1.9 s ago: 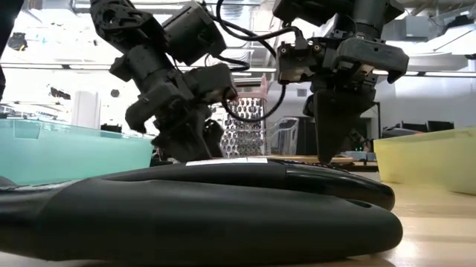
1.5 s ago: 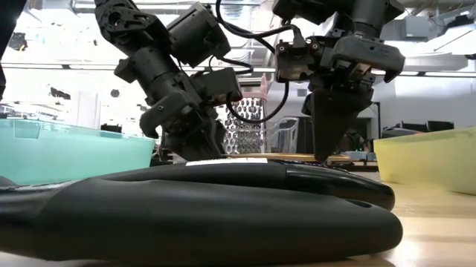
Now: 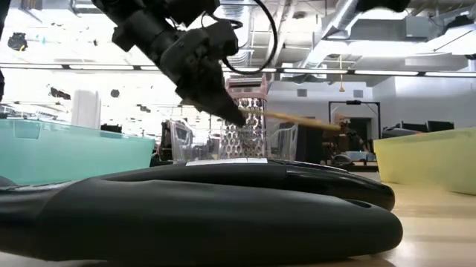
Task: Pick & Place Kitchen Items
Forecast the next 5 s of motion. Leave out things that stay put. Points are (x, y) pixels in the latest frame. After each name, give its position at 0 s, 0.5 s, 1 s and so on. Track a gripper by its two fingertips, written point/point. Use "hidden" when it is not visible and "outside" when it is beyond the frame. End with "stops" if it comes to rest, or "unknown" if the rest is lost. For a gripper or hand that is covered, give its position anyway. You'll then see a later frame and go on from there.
wooden utensil: (280, 116) hidden hidden hidden hidden (238, 121) (244, 134) (244, 145) hidden hidden hidden
robot's left gripper: (242, 120)/(242, 120) (244, 33)/(244, 33) outside outside (206, 94)/(206, 94) (216, 94)/(216, 94) (221, 123)/(221, 123) (219, 139)/(219, 139) (225, 137)/(226, 137) (214, 66)/(216, 57) outside
robot's right gripper: outside/(356, 13) outside outside outside outside outside outside outside outside outside outside

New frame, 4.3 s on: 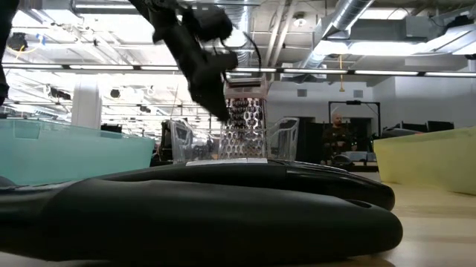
matte black serving utensil: (186, 221) (186, 221) (186, 221) (186, 221) (186, 221) (186, 221) hidden hidden hidden hidden (103, 23)
black ladle with white label: (193, 185) (193, 185) (193, 185) (193, 185) (195, 185) (198, 185) (191, 183) (185, 180) (180, 180) (176, 181) (172, 182)
robot's left gripper: (224, 119)/(227, 117) outside (40, 50)/outside outside outside outside outside outside outside outside (154, 30)/(156, 28)

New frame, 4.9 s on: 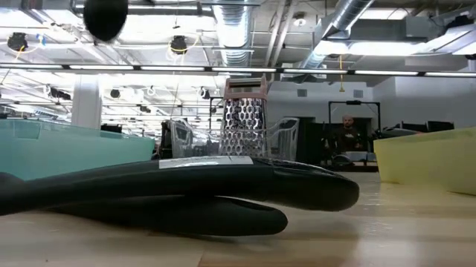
matte black serving utensil: (105, 13) (95, 64) (86, 114) (80, 144) (79, 144) (79, 144) (78, 145) (74, 145) stops
robot's left gripper: outside (120, 114)/(123, 113) (95, 143)/(97, 143) (90, 148)/(95, 147) (89, 148)/(102, 145) (88, 149)/(106, 143) (87, 149)/(104, 143) (106, 116)/(120, 109) (133, 68)/(139, 42) (125, 10)/outside (85, 67)/outside

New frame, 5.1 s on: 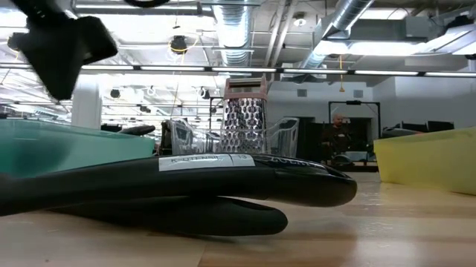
black ladle with white label: (171, 180) (171, 180) (171, 180) (173, 180) (173, 164) (125, 82) hidden hidden hidden hidden hidden
black slotted spoon: (145, 209) (145, 209) (145, 209) (145, 209) (146, 205) (139, 195) stops
robot's left gripper: (71, 86)/outside (45, 104)/outside (61, 137)/outside (48, 202)/outside (46, 198)/(34, 200) (130, 109)/(130, 108) outside outside outside outside outside

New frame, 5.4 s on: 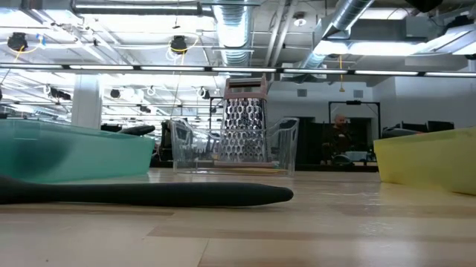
black ladle with white label: hidden hidden (100, 83) (62, 105) (49, 126) (49, 139) (49, 144) stops
robot's left gripper: outside (175, 32)/(175, 32) (121, 87)/(121, 87) (91, 108)/(91, 108) (73, 123)/(73, 123) (71, 124)/(76, 126) (78, 112)/(86, 109) (123, 55)/(124, 30) outside (221, 38)/outside (246, 118)/(226, 106)

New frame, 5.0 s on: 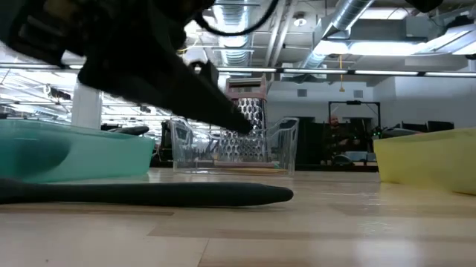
black slotted spoon: (138, 194) (138, 194) (134, 153) (130, 112) (126, 79) hidden hidden hidden (78, 17) (100, 59) (89, 88)
robot's left gripper: (246, 118)/(226, 106) (241, 185)/(230, 192) (238, 194)/(233, 198) (242, 181)/(242, 181) (262, 21)/(263, 10) outside outside outside outside (162, 51)/(167, 49) (152, 84)/(156, 82)

